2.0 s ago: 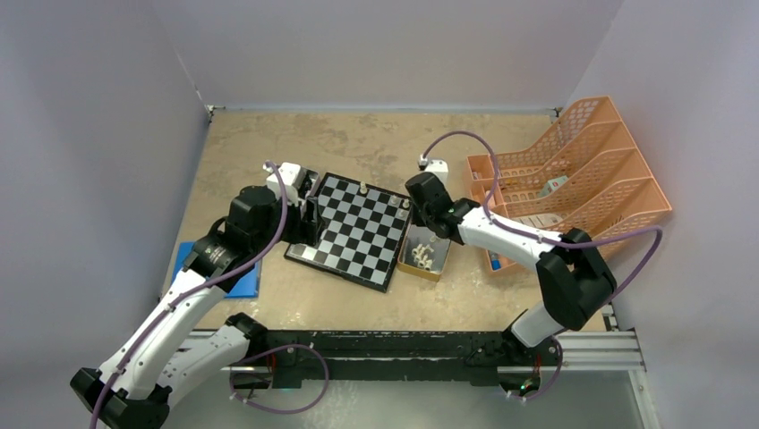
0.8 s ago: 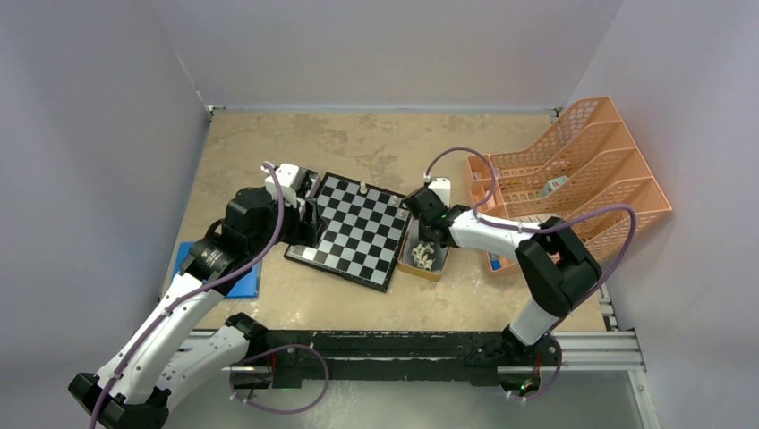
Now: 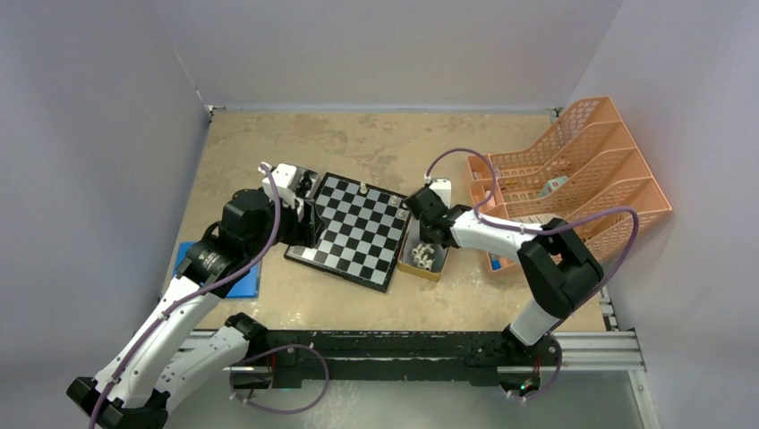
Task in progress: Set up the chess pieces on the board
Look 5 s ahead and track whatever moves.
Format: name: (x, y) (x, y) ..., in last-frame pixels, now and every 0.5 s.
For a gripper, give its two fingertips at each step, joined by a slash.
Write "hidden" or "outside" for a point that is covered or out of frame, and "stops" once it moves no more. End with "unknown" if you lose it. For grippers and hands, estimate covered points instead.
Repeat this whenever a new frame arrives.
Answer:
robot's right gripper: (431, 233)/(434, 233) (428, 216)/(430, 216) (405, 200)/(407, 200) (387, 202)/(390, 201) (388, 207)/(391, 206) (388, 205)/(391, 205) (388, 205)/(393, 205) (389, 205)/(394, 205) (389, 205)/(394, 204) (391, 193)/(396, 192) (422, 208)/(428, 208)

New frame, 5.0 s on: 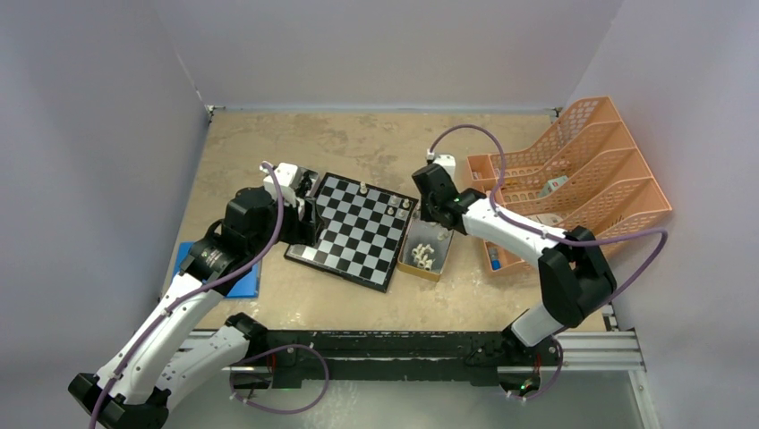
white chess piece: (441, 236) (441, 236) (440, 236) (438, 238) hidden hidden hidden hidden (359, 225) stops
robot's left gripper: (297, 214)/(324, 222) (298, 214)/(325, 222) (299, 215)/(326, 223) (300, 215)/(326, 223) (298, 214)/(324, 222) (285, 209)/(313, 216) (279, 208)/(308, 214) (285, 209)/(314, 216) (313, 221)/(334, 224) (340, 221)/(353, 222) (352, 220)/(364, 221)
robot's right gripper: (427, 210)/(434, 210) (434, 223)/(444, 224) (434, 229)/(443, 229) (437, 230)/(440, 230) (424, 201)/(427, 201) (371, 201)/(373, 201) (358, 221)/(361, 220) (357, 221)/(370, 218) (374, 222)/(407, 215) (394, 212)/(428, 207) (393, 214)/(428, 208)

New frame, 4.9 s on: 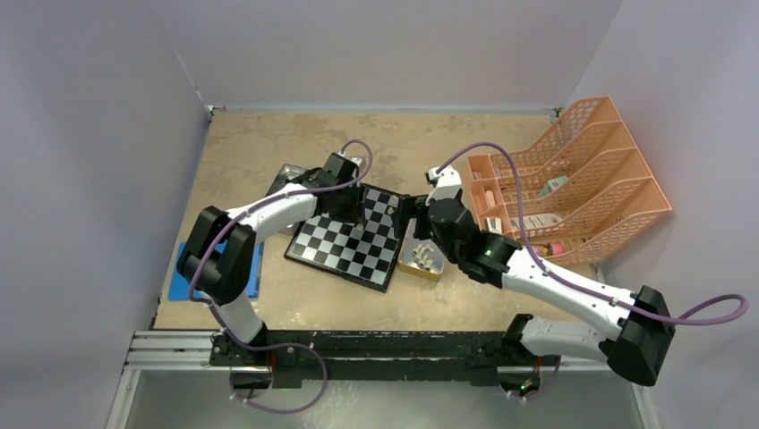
white chess piece: (359, 225) (359, 225) hidden hidden hidden hidden (331, 182) stops
robot's left gripper: (352, 220)/(364, 222) (359, 223)/(363, 223) (354, 202)/(358, 203) (333, 179)/(337, 179) (331, 177)/(335, 178) (328, 179)/(333, 180) (328, 180)/(334, 180) (329, 180)/(341, 181) (320, 149)/(341, 149) (307, 182)/(328, 186) (307, 228)/(327, 235)
robot's right gripper: (393, 214)/(428, 208) (393, 213)/(428, 207) (394, 215)/(429, 209) (393, 219)/(427, 212) (392, 219)/(425, 213) (392, 220)/(425, 213) (392, 220)/(425, 213) (392, 223)/(425, 217) (396, 229)/(424, 226) (426, 223)/(436, 223) (433, 221)/(441, 222)

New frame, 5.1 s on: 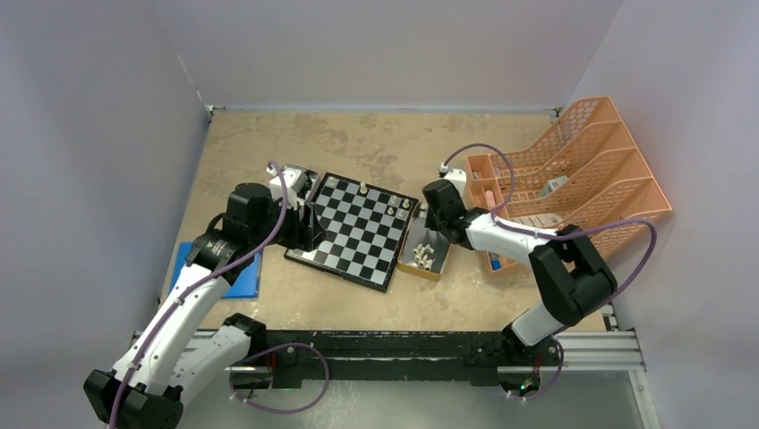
robot's right gripper: (431, 217)/(438, 218) (430, 218)/(435, 218) (432, 214)/(434, 214) (425, 190)/(427, 190) (378, 200)/(380, 199) stops

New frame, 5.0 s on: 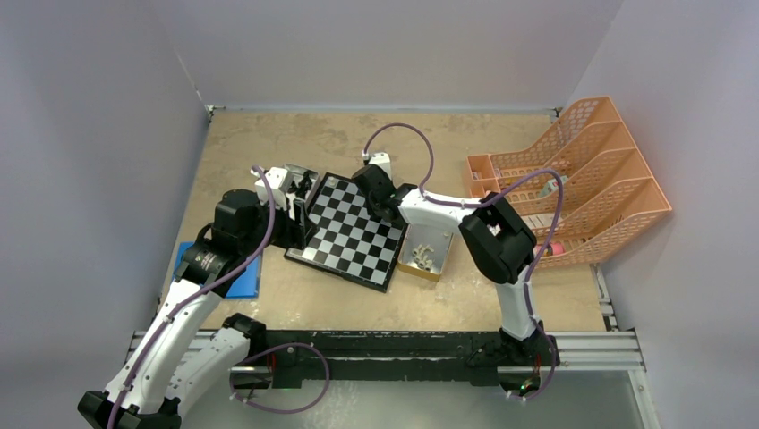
robot's left gripper: (295, 221)/(317, 227) (295, 221)/(317, 227) (296, 221)/(317, 227) (295, 221)/(317, 227) (300, 222)/(322, 225) (309, 225)/(328, 217) (312, 238)/(332, 227) (306, 242)/(327, 232) (302, 239)/(323, 236) (298, 235)/(320, 233) (296, 234)/(318, 232)
robot's right gripper: (377, 204)/(380, 203) (376, 204)/(382, 203) (372, 196)/(382, 194) (390, 194)/(400, 193) (421, 210)/(430, 210) (434, 216)/(442, 216) (443, 222)/(451, 222) (445, 220)/(453, 220) (443, 222)/(450, 222) stops

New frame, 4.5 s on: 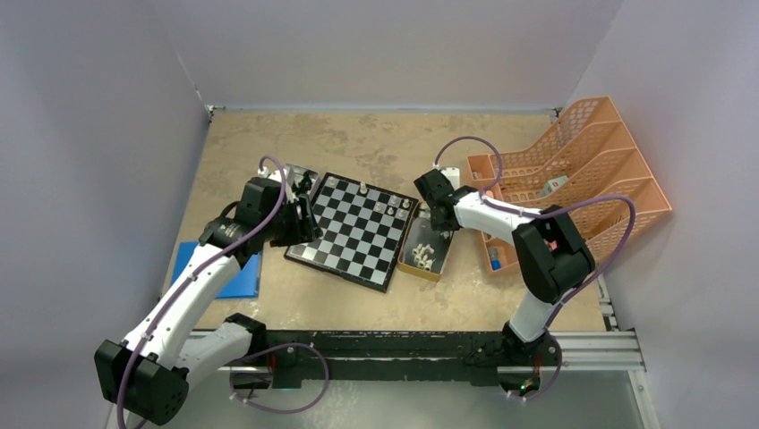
robot's right gripper: (444, 225)/(450, 225) (444, 226)/(447, 226) (434, 229)/(439, 229) (435, 226)/(443, 225) (438, 228)/(446, 228) (439, 230)/(446, 230) (442, 228)/(444, 228) (443, 217)/(445, 217) (390, 182)/(391, 182) (362, 197)/(364, 197) (362, 197)/(363, 196)

